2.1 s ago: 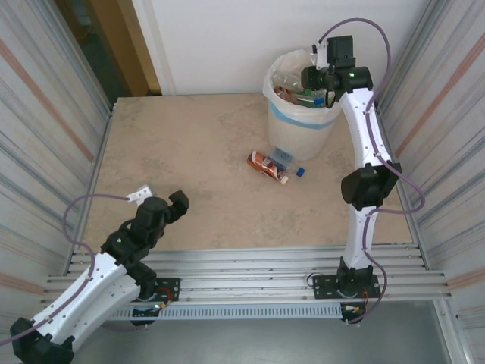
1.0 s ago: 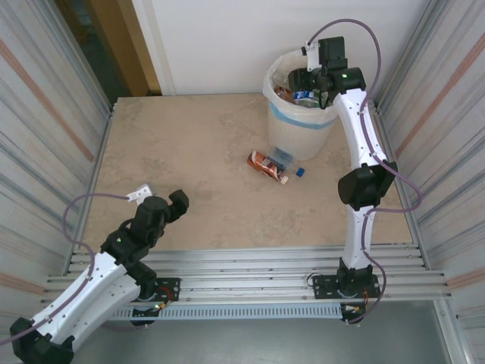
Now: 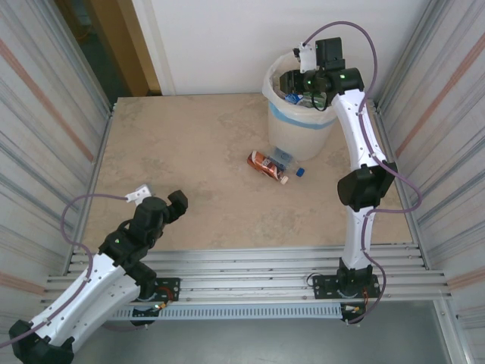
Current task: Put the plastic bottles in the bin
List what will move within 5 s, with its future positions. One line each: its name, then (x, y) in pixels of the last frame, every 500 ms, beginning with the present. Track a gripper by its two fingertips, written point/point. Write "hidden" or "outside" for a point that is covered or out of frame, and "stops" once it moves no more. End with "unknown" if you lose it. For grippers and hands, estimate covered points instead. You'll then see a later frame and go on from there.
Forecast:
brown bottle with cream cap: (267, 167) (267, 167) (267, 167) (267, 167) (267, 167) (267, 167) (268, 171) (269, 176) (269, 181) (270, 187) (269, 168)
robot's right gripper: (282, 83)/(292, 81) (282, 88)/(290, 87) (278, 82)/(291, 79) (253, 119)/(275, 107) (241, 166)/(263, 150) (249, 169)/(266, 156) (248, 170)/(262, 158) (249, 180)/(266, 167) (252, 190)/(270, 178) (255, 189)/(267, 183) (247, 164)/(259, 157)

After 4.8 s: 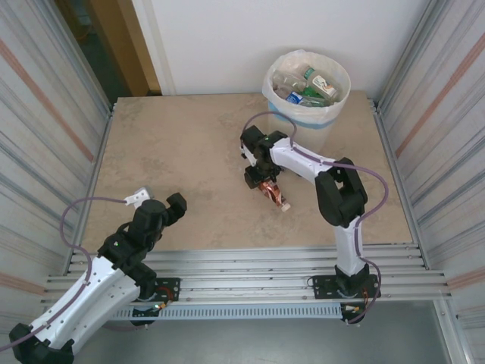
brown bottle with cream cap: (270, 190) (278, 132) (313, 75) (315, 79) (315, 81) (314, 82) (311, 83) (308, 84) stops
robot's right gripper: (254, 183)/(265, 177) (258, 111)/(273, 106) (304, 49)/(322, 48) (305, 56)/(320, 56) (304, 61)/(320, 60) (298, 64)/(318, 62) (292, 72)/(312, 69) (285, 68)/(310, 64) (262, 135)/(289, 123) (267, 169)/(293, 158) (264, 172)/(285, 158)

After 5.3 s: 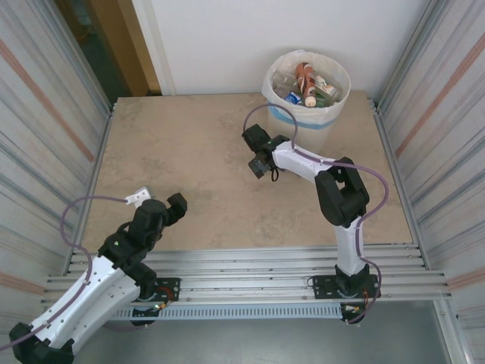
clear bottle with pale blue label: (284, 162) (279, 167) (273, 173) (276, 157) (280, 137) (303, 110) (327, 83) (325, 86) (324, 88) (324, 88) (320, 86)
robot's right gripper: (263, 167)/(282, 152) (267, 167)/(286, 152) (261, 172)/(276, 160) (255, 175)/(265, 169) (263, 124)/(276, 119) (322, 58)/(337, 58) (324, 62)/(337, 64) (318, 67)/(335, 68) (314, 67)/(336, 68) (321, 69)/(331, 69) (319, 71)/(333, 72)

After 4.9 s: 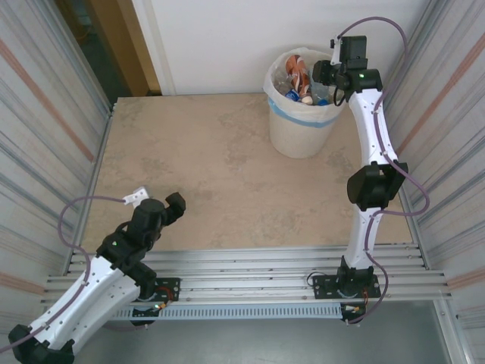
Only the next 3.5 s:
robot's left gripper: (155, 211)/(178, 198) (155, 210)/(178, 197) (142, 200)/(168, 189) (123, 193)/(154, 186) (128, 190)/(158, 188) (141, 186)/(169, 188) (152, 175)/(178, 179) (149, 162)/(174, 166)
robot's right gripper: (319, 71)/(332, 72) (330, 66)/(349, 68) (343, 119)/(375, 123) (338, 175)/(366, 181) (329, 180)/(356, 184) (320, 177)/(345, 178) (322, 167)/(348, 168) (322, 171)/(346, 172)

